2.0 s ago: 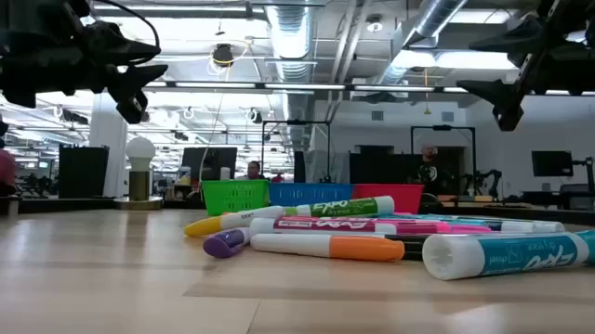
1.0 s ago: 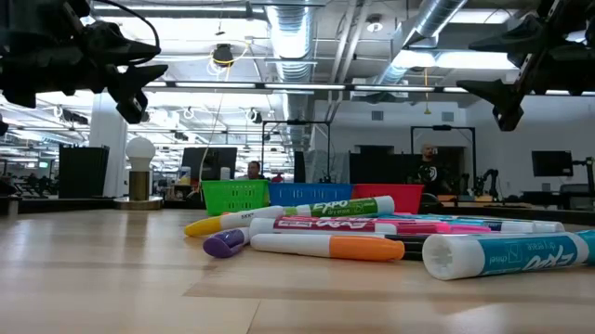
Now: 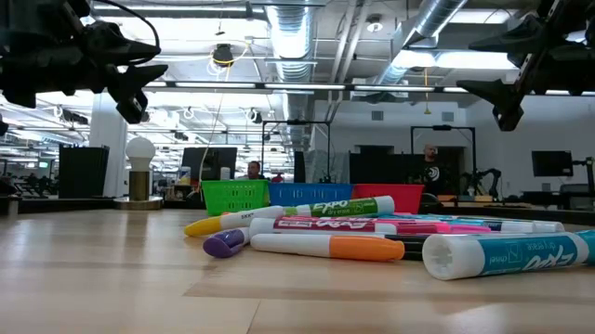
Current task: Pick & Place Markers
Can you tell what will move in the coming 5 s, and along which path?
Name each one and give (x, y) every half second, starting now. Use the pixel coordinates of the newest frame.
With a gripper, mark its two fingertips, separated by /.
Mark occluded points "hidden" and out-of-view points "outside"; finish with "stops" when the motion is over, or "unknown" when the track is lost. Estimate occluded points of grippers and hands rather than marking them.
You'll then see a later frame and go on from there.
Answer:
robot's left gripper: (168, 70)/(161, 55) (172, 60)/(164, 46) (190, 87)/(182, 77) (221, 97)/(216, 89) (214, 88)/(205, 77) (195, 101)/(184, 87) (185, 95)/(172, 79) (185, 96)/(173, 81) (189, 95)/(178, 80) (190, 92)/(180, 77) (191, 90)/(181, 75)
robot's right gripper: (466, 51)/(456, 84) (461, 60)/(454, 91) (458, 50)/(455, 78) outside/(443, 29) (362, 39)/(360, 62) (332, 8)/(328, 41) (308, 66)/(315, 92) (336, 120)/(348, 128) (351, 163)/(363, 164) (355, 175)/(360, 176) (355, 205)/(361, 205)

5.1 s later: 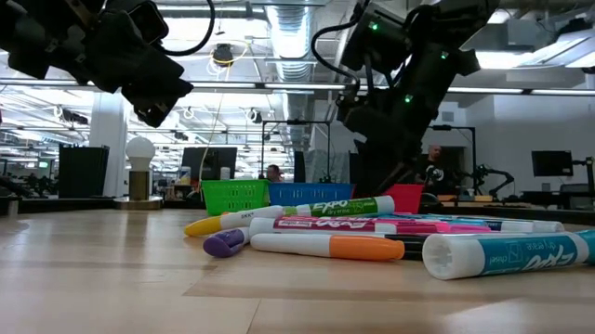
pink highlighter: (375, 218) (375, 218) (375, 218) (375, 218) (375, 218) (375, 218) (375, 215) (370, 201) (349, 167) (332, 136) (325, 131)
robot's right gripper: (355, 204)/(362, 205) (354, 201)/(362, 202) (355, 201)/(361, 202) (357, 204)/(363, 205) (367, 226)/(373, 225) (367, 228)/(372, 227) (368, 225)/(372, 224) (364, 209)/(367, 209) (340, 168)/(342, 168) (324, 136)/(326, 137) (315, 125)/(318, 126)

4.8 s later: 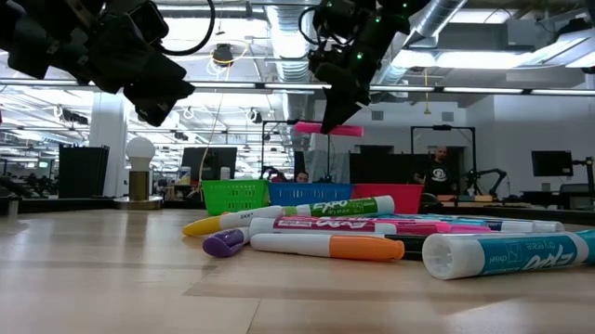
pink highlighter: (329, 129) (318, 135) (307, 141) (302, 149) (308, 160) hidden hidden hidden hidden hidden hidden
robot's left gripper: (194, 92)/(185, 78) (197, 94)/(188, 81) (199, 95)/(190, 82) (200, 97)/(192, 84) (200, 97)/(192, 85) (200, 97)/(192, 85) (200, 97)/(192, 85) (200, 97)/(192, 85) (200, 97)/(192, 85) (210, 96)/(206, 84) (252, 133)/(255, 125)
robot's right gripper: (324, 132)/(326, 133) (305, 120)/(307, 121) (299, 129)/(302, 130) (299, 159)/(302, 159) (303, 164)/(306, 164) (306, 167)/(309, 167) (306, 169)/(312, 169) (303, 124)/(308, 125) (383, 113)/(382, 118) (421, 135)/(418, 140) (413, 140)/(413, 145)

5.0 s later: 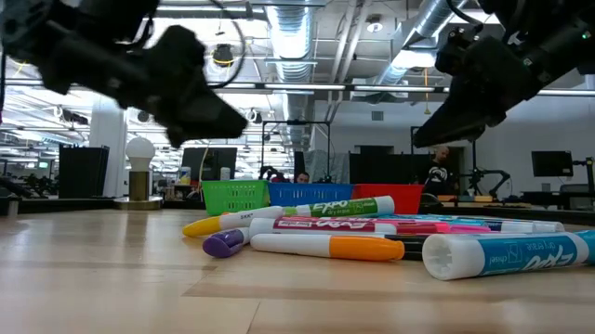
pale yellow highlighter: hidden hidden hidden hidden hidden hidden hidden hidden (276, 192) (285, 167) (295, 143)
robot's left gripper: (252, 133)/(255, 125) (278, 165)/(285, 161) (276, 183)/(283, 179) (272, 186)/(279, 183) (267, 220)/(274, 220) (266, 226)/(273, 226) (266, 227)/(270, 227) (265, 224)/(270, 224) (277, 179)/(281, 178) (283, 138)/(287, 135) (289, 143)/(293, 141)
robot's right gripper: (413, 140)/(413, 145) (419, 152)/(416, 157) stops

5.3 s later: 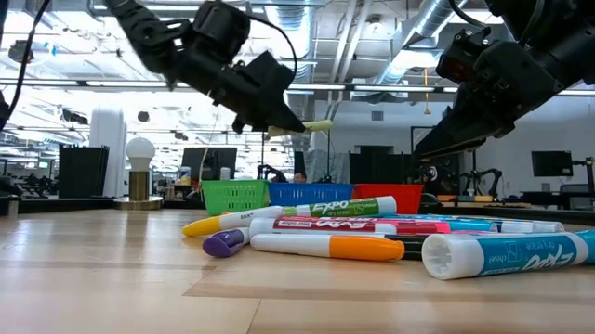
pale yellow highlighter: (300, 128) (294, 117) (301, 123) (307, 145) hidden hidden hidden hidden hidden hidden hidden
robot's left gripper: (298, 132)/(302, 130) (292, 118)/(295, 118) (298, 125)/(300, 124) (304, 156)/(306, 156) (303, 158)/(306, 158) (302, 159)/(306, 158) (284, 133)/(287, 132) (232, 138)/(234, 132) (205, 157)/(207, 152) stops
robot's right gripper: (416, 152)/(414, 156) (416, 152)/(414, 156) (408, 154)/(408, 158) (406, 155)/(406, 158) (406, 156)/(406, 159) (406, 156)/(406, 159) (406, 156)/(406, 159) (405, 153)/(406, 158) (419, 138)/(416, 145) (410, 181)/(408, 182) (415, 197)/(412, 198)

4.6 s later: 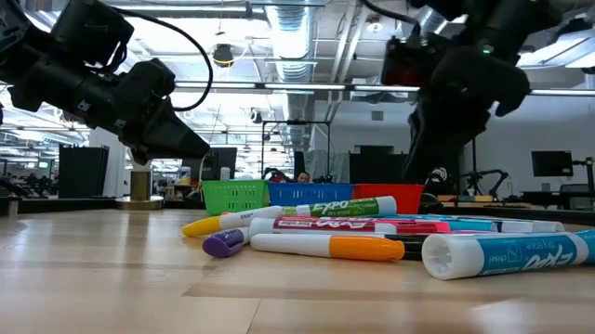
green Expo marker: (337, 209) (337, 209) (337, 209) (337, 209) (337, 209) (337, 209) (341, 213) (346, 217) hidden hidden hidden
white marker with yellow cap: (233, 221) (233, 221) (233, 221) (233, 221) (233, 221) (230, 221) (225, 222) (224, 222) stops
dark Expo marker: (497, 227) (497, 227) (497, 227) (499, 227) (502, 226) (509, 226) (521, 225) (533, 224) (548, 223) (561, 223) (574, 223)
robot's right gripper: (407, 182)/(404, 183) (415, 196)/(411, 197) (414, 196)/(411, 197) (422, 210)/(418, 209) (421, 216)/(418, 215) (427, 234)/(423, 232) (424, 236)/(419, 234) (413, 205)/(411, 205) (411, 209)/(409, 207) (419, 214)/(415, 211) (422, 215)/(417, 212)

